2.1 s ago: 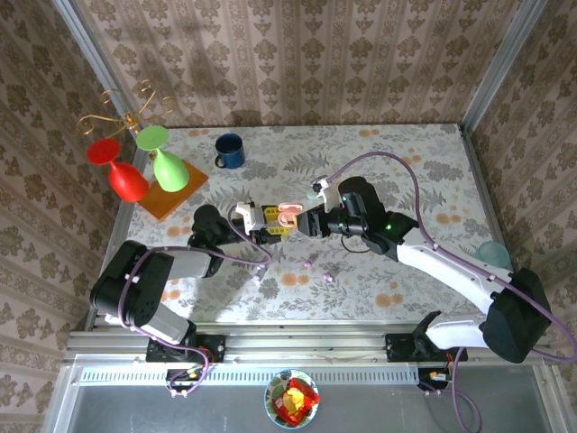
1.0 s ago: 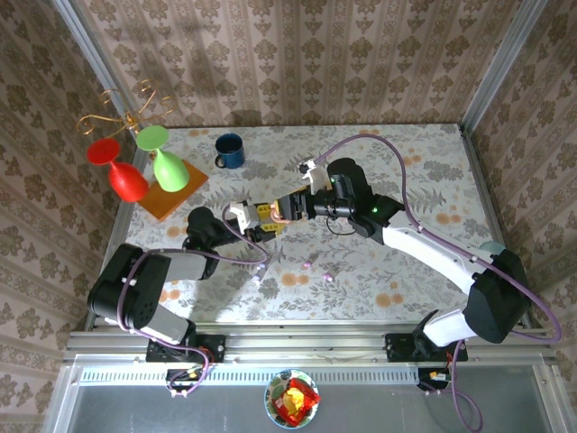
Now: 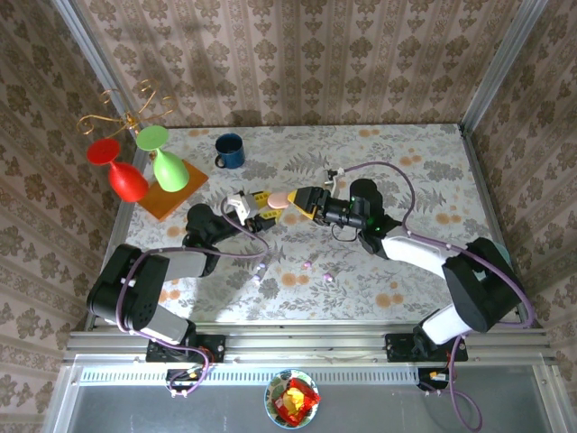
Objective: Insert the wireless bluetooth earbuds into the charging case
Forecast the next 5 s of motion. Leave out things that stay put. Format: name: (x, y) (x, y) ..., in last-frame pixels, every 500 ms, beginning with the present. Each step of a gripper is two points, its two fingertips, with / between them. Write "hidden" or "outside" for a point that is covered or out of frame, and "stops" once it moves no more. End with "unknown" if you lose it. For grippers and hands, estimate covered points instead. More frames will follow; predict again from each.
peach earbud charging case: (279, 200) (283, 198) (287, 200) (297, 208) (302, 215) stops
robot's left gripper: (276, 198)/(281, 208) (280, 196)/(285, 207) (277, 191)/(287, 212) (263, 195)/(280, 222) (252, 197)/(273, 221) (238, 193)/(263, 213) (241, 213)/(261, 231) (242, 226)/(258, 240) (246, 230)/(256, 239) (247, 230)/(254, 237) (261, 222)/(267, 232)
robot's right gripper: (289, 197)/(296, 204) (287, 197)/(289, 202) (290, 197)/(292, 200) (304, 204)/(308, 206) (305, 213)/(310, 216) (308, 204)/(321, 209) (309, 197)/(322, 202) (309, 198)/(322, 202) (310, 200)/(323, 204) (311, 202)/(324, 207) (314, 205)/(326, 208)

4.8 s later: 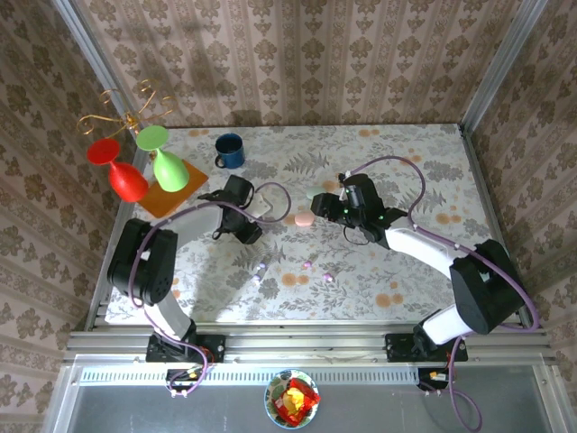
lavender earbud charging case: hidden hidden hidden hidden (296, 212) (296, 191) (289, 191) (285, 192) stops
robot's left gripper: (248, 228)/(255, 235) (274, 221)/(278, 232) (285, 221)/(287, 233) (286, 220)/(289, 235) (272, 203)/(287, 234) (268, 185)/(283, 212) (279, 182)/(289, 206) (290, 190)/(295, 209) stops
robot's right gripper: (314, 203)/(327, 207) (312, 211)/(324, 214) (297, 221)/(308, 222) (294, 223)/(298, 223) (302, 210)/(305, 211) (305, 191)/(305, 193) (301, 187)/(300, 190) (295, 192)/(294, 195) stops

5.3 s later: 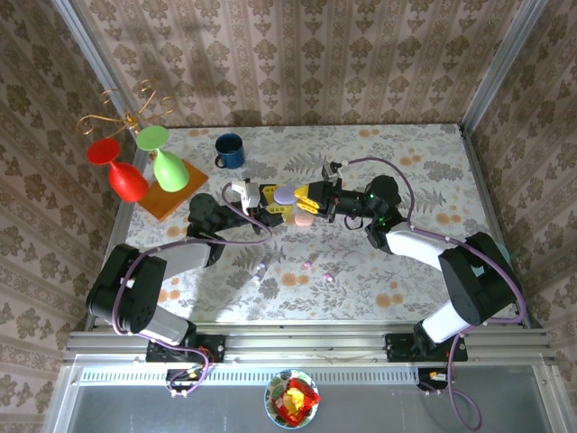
lavender earbud charging case: (286, 195) (286, 195) (286, 195) (287, 197) (278, 198) (277, 198) stops
robot's left gripper: (289, 194)/(292, 206) (289, 192)/(292, 207) (289, 195)/(292, 206) (289, 196)/(292, 206) (279, 198)/(283, 208) (279, 199)/(282, 209) stops
robot's right gripper: (296, 194)/(296, 197) (296, 194)/(296, 197) (296, 195)/(296, 198) (302, 190)/(303, 201) (299, 206)/(316, 195) (286, 206)/(304, 191) (286, 203)/(305, 189) (281, 204)/(298, 187) (277, 207)/(294, 189) (276, 202)/(294, 185) (276, 191)/(295, 175)

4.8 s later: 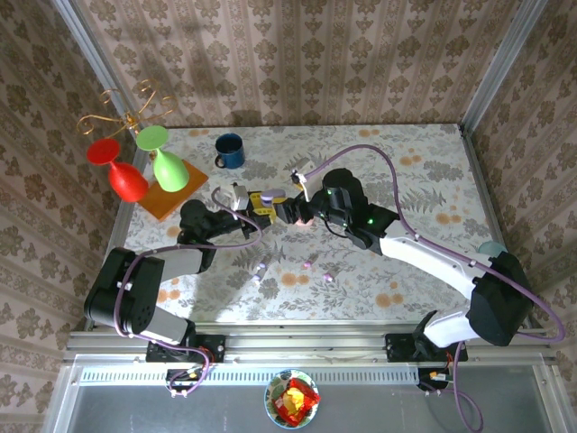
lavender earbud charging case: (272, 198) (274, 197) (258, 188) (240, 178) (235, 176) (234, 177) (227, 174) (218, 171) (212, 168) stops
robot's left gripper: (275, 199)/(279, 208) (276, 202)/(279, 211) (264, 194)/(268, 202) (244, 184)/(249, 192) (238, 181)/(244, 188) (238, 181)/(244, 188) (238, 184)/(244, 191) (223, 179)/(230, 185) (215, 173)/(223, 179) stops
robot's right gripper: (275, 199)/(294, 182) (276, 191)/(296, 174) (292, 197)/(312, 185) (281, 242)/(298, 238) (259, 267)/(272, 267) (255, 267)/(267, 268) (252, 259)/(263, 260) (260, 256)/(273, 253) (249, 261)/(262, 253) (253, 263)/(264, 254) (254, 265)/(262, 257)

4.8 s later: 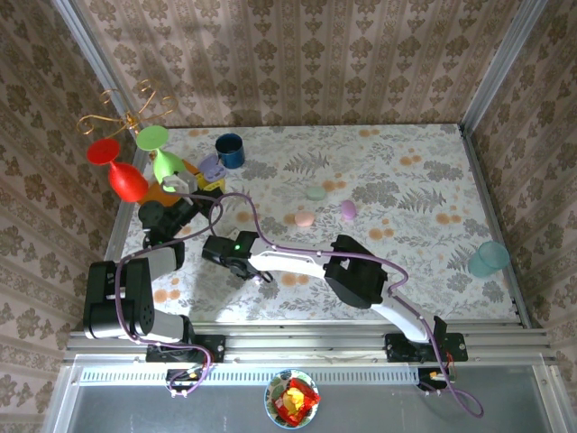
lavender earbud charging case: (212, 168) (211, 168) (210, 168) (213, 169) (230, 175) (258, 190) (280, 208) (284, 216) (284, 217) (280, 214) (262, 200)
lavender earbud: hidden hidden hidden hidden hidden hidden (287, 217) (285, 219) (283, 220) (279, 217) (261, 204)
robot's left gripper: (215, 173)/(223, 179) (214, 173)/(222, 179) (214, 172)/(221, 178) (213, 172)/(221, 178) (223, 176)/(230, 182) (264, 194)/(269, 203) (284, 215)/(286, 224) (286, 220)/(288, 230) (286, 221)/(288, 231) (285, 219)/(287, 230) (260, 200)/(264, 209)
robot's right gripper: (252, 264)/(261, 256) (255, 266)/(262, 259) (256, 264)/(261, 259) (258, 265)/(262, 260) (277, 253)/(282, 250) (309, 227)/(314, 226) (296, 219)/(299, 217) (289, 217)/(291, 216) (290, 219)/(292, 218) (288, 218)/(295, 214) (295, 222)/(305, 218)

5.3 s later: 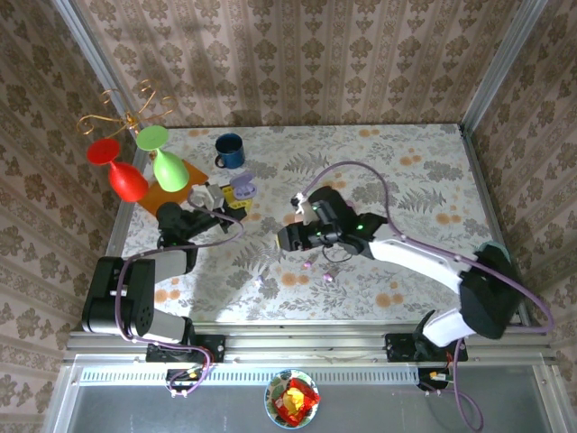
lavender earbud charging case: (243, 186) (241, 185) (240, 184) (241, 184) (243, 185) (245, 185) (259, 192) (277, 203) (284, 207) stops
lavender earbud: (242, 190) (240, 189) (239, 189) (240, 189) (242, 189) (244, 189) (258, 197) (275, 207) (280, 210) hidden hidden
robot's left gripper: (245, 190)/(251, 198) (244, 188)/(249, 197) (243, 188)/(249, 196) (243, 187)/(249, 196) (243, 187)/(249, 196) (243, 187)/(249, 195) (263, 197)/(268, 206) (277, 204)/(282, 214) (284, 209)/(289, 218) stops
robot's right gripper: (278, 239)/(289, 237) (261, 267)/(269, 270) (258, 279)/(266, 281) (255, 276)/(262, 279) (257, 278)/(262, 279) (266, 271)/(271, 272) (298, 238)/(303, 238) (302, 214)/(307, 215) (286, 206)/(291, 205) (282, 211)/(288, 211) (280, 212)/(288, 210)

